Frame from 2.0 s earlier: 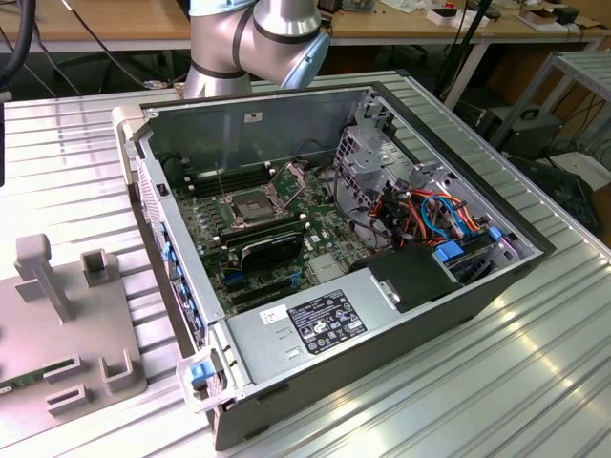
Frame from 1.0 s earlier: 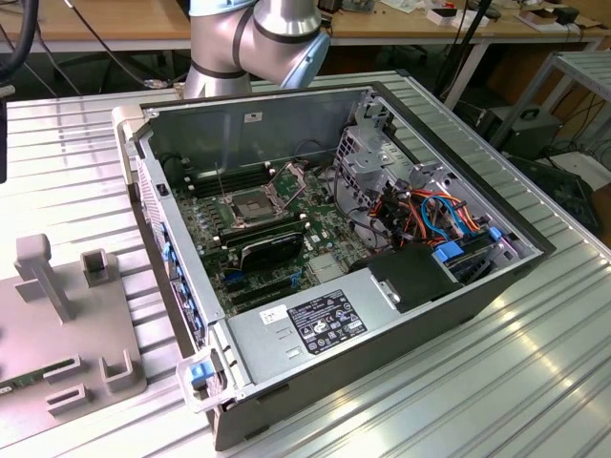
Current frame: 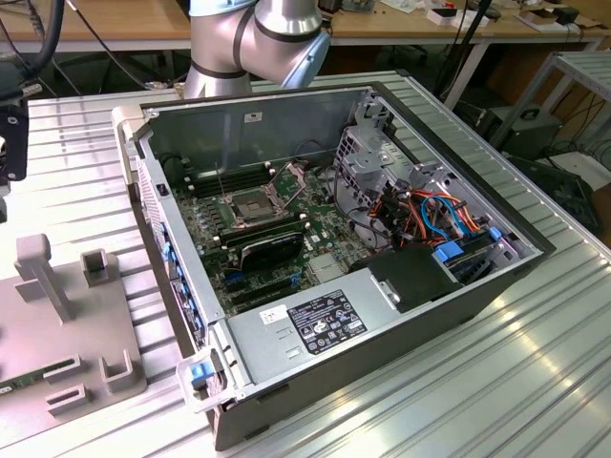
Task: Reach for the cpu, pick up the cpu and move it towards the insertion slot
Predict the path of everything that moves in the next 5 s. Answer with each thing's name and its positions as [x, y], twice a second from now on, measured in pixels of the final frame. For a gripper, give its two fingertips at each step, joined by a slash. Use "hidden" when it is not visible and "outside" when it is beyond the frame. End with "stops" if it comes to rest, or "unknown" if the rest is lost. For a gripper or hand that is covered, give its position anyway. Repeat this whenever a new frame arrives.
square silver CPU chip: hidden hidden [1, 219] [2, 218] [3, 217] [4, 216] [6, 215] [8, 214] [11, 213] [13, 212] [17, 211]
black robot gripper: [1, 220]/[0, 232] [10, 219]/[0, 231] [17, 218]/[0, 230] [22, 217]/[0, 228] [27, 216]/[0, 227] [32, 215]/[0, 226] [36, 214]/[0, 225] [39, 213]/[0, 225] [42, 212]/[0, 224] [46, 212]/[0, 223] [51, 211]/[0, 222]

